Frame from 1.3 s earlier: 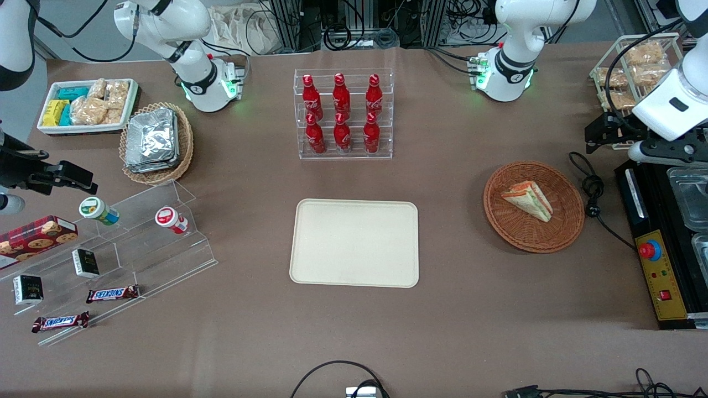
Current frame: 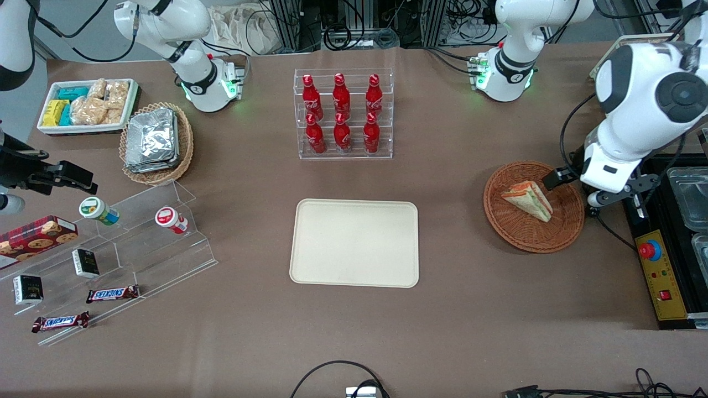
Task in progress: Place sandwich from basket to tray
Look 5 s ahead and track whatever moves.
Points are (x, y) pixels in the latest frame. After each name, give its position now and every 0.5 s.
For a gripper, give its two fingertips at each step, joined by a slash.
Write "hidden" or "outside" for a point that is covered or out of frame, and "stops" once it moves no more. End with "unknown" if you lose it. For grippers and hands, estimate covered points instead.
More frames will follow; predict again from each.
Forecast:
wrapped triangular sandwich: (529, 200) (529, 200) (529, 200) (529, 200) (529, 200) (529, 200) (528, 198) (504, 198) (457, 204) (428, 222) (403, 235)
gripper: (548, 187)/(582, 174) (534, 198)/(560, 181) (523, 198)/(544, 181) (520, 203)/(540, 185) (518, 204)/(533, 190) (522, 200)/(526, 196) (529, 188)/(533, 186) (503, 186)/(509, 186) (454, 190)/(459, 191) (424, 208)/(429, 209) (402, 218)/(408, 220)

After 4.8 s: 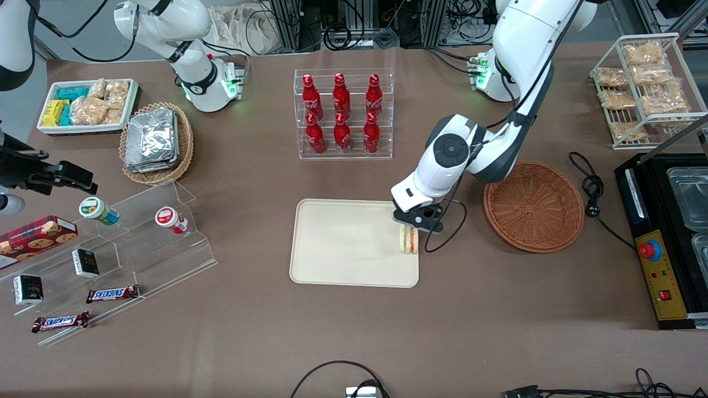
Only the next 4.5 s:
wrapped triangular sandwich: (408, 234) (392, 235) stops
gripper: (408, 216)/(414, 218) (391, 219)/(398, 222) (387, 220)/(399, 224) (379, 221)/(406, 226) (392, 231)/(425, 232) (449, 233)/(485, 226) (489, 233)/(527, 225) (514, 229)/(555, 219) (544, 219)/(587, 211) (572, 203)/(618, 197)

